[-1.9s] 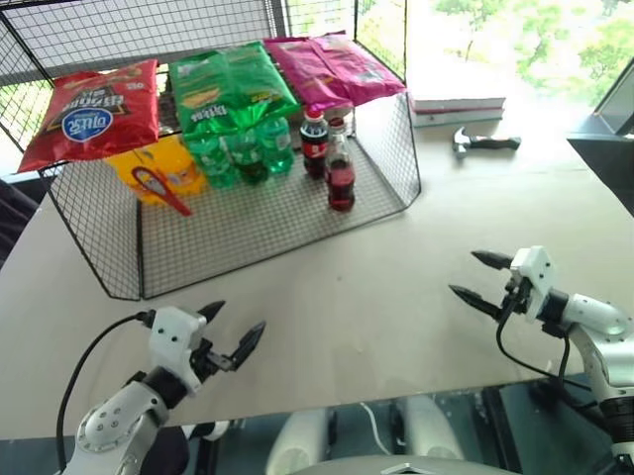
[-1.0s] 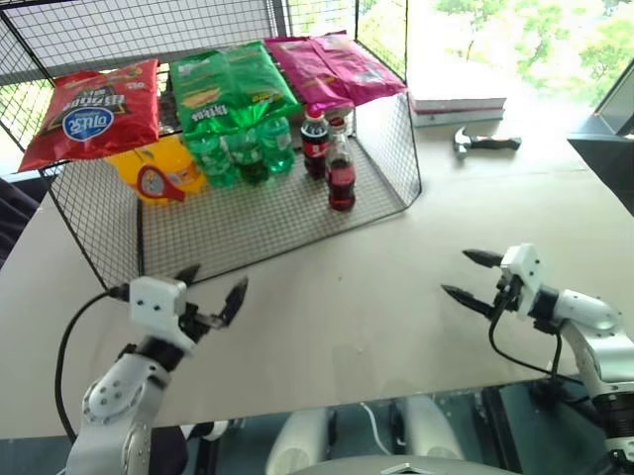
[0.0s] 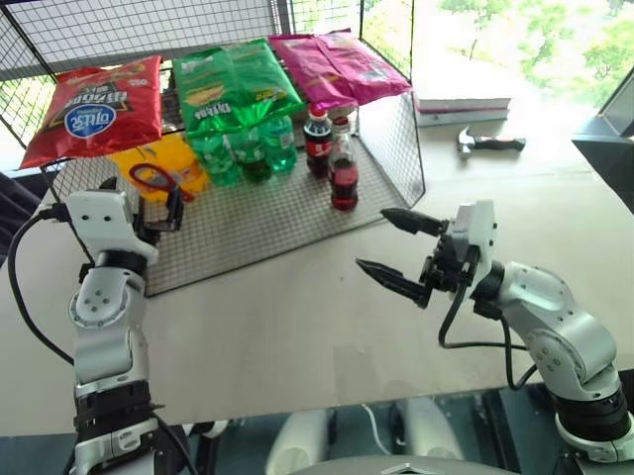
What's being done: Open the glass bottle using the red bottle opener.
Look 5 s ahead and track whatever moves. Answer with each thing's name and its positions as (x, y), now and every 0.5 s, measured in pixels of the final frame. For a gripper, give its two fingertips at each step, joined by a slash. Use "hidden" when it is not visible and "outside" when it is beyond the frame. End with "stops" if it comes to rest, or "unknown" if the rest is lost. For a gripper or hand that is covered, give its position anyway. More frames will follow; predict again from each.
red bottle opener: (158, 181) (158, 182) (157, 184) (157, 185) (157, 184) (155, 185) (158, 186) (174, 180) (155, 173) (201, 189) (251, 206)
left gripper: (116, 177)/(176, 184) (120, 174)/(180, 179) (124, 172)/(184, 173) (130, 169)/(184, 171) (138, 171)/(179, 172) (144, 172)/(176, 173) (155, 171)/(163, 173) (169, 166)/(175, 169) (146, 153)/(150, 157) (196, 173)/(201, 179) (250, 191)/(256, 196)
right gripper: (380, 211)/(356, 260) (380, 210)/(355, 259) (380, 210)/(355, 258) (380, 210)/(354, 258) (380, 210)/(354, 257) (378, 210)/(352, 258) (378, 210)/(352, 257) (379, 211)/(353, 257) (380, 211)/(354, 257) (382, 216)/(356, 261) (371, 235)/(350, 274)

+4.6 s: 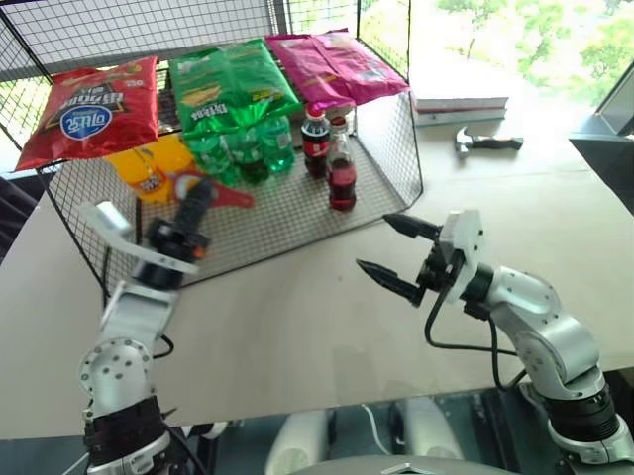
red bottle opener: (210, 192) (261, 209) (313, 226) (345, 241) (346, 250) (340, 257) (357, 264) (375, 268) (397, 252) (417, 217) (428, 182)
left gripper: (206, 177)/(211, 183) (261, 195)/(267, 200) (316, 212)/(323, 217) (350, 227)/(358, 231) (354, 235)/(361, 240) (363, 247)/(364, 256) (343, 241)/(351, 257) (334, 235)/(346, 252) (315, 212)/(331, 225) (307, 179)/(334, 189) (325, 164)/(357, 173)
right gripper: (382, 217)/(357, 261) (369, 240)/(348, 278) (355, 262)/(340, 294) (346, 274)/(336, 300) (347, 285)/(343, 294) (340, 293)/(339, 299) (353, 298)/(352, 303) (368, 300)/(368, 304) (388, 282)/(386, 286) (409, 240)/(406, 244) (426, 197)/(420, 202)

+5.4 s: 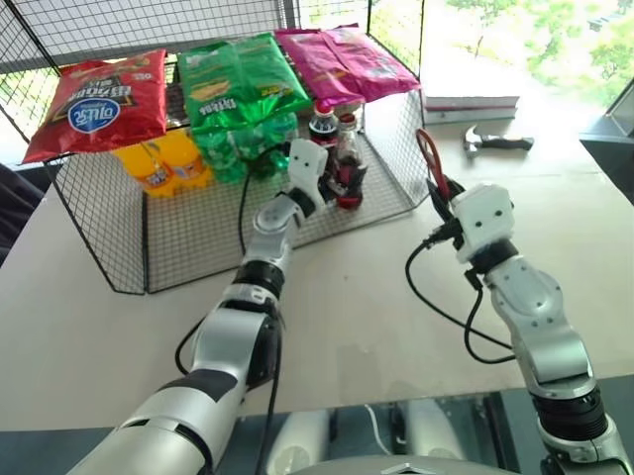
red bottle opener: (432, 164) (433, 175) (448, 162) (443, 155) (435, 149) (431, 149) (419, 158) (395, 178) (371, 198) (368, 195) (370, 192)
glass cola bottle: (348, 166) (350, 167) (355, 179) (353, 216) (352, 232) stops
red metal bottle cap: (347, 119) (351, 121) (358, 133) (356, 172) (353, 191) stops
left gripper: (334, 155)/(369, 165) (340, 156)/(378, 167) (347, 165)/(382, 177) (347, 195)/(381, 218) (347, 201)/(383, 235) (355, 188)/(386, 226) (355, 187)/(390, 222) (356, 192)/(388, 220) stops
right gripper: (435, 175)/(427, 180) (438, 184)/(430, 189) (452, 173)/(443, 177) (446, 165)/(437, 169) (439, 160)/(429, 164) (435, 160)/(425, 163) (425, 165)/(417, 169) (405, 177)/(399, 182) (384, 189)/(381, 195) (381, 181)/(377, 188) (382, 172)/(379, 179)

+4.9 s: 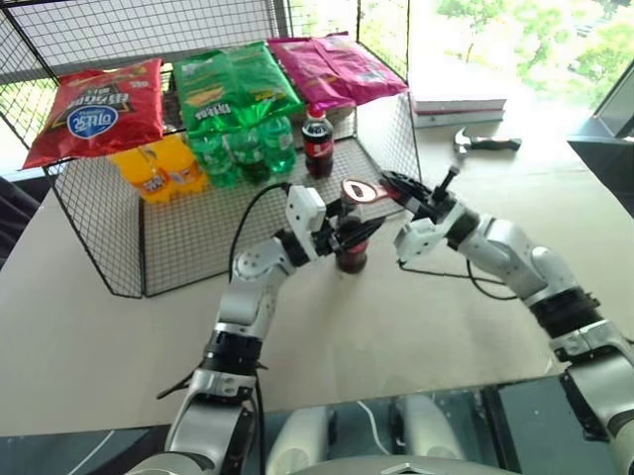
red bottle opener: (369, 192) (371, 190) (372, 187) (373, 182) (372, 167) (374, 157) (377, 155) (380, 153) (389, 162) (404, 193) (409, 235)
red metal bottle cap: (353, 192) (355, 191) (357, 190) (358, 186) hidden hidden hidden hidden hidden (296, 221) (296, 221)
left gripper: (356, 196)/(385, 218) (357, 195)/(387, 216) (358, 195)/(388, 217) (359, 195)/(389, 219) (359, 195)/(390, 219) (361, 196)/(395, 223) (363, 198)/(400, 230) (355, 201)/(390, 234) (341, 214)/(374, 247) (322, 237)/(349, 270) (294, 268)/(319, 299)
right gripper: (382, 172)/(379, 179) (382, 169)/(379, 177) (384, 160)/(381, 168) (386, 147)/(384, 156) (386, 130)/(384, 140) (390, 124)/(386, 134) (394, 128)/(390, 138) (396, 126)/(392, 135) (403, 144)/(398, 153) (412, 195)/(405, 201) (410, 249)/(398, 257)

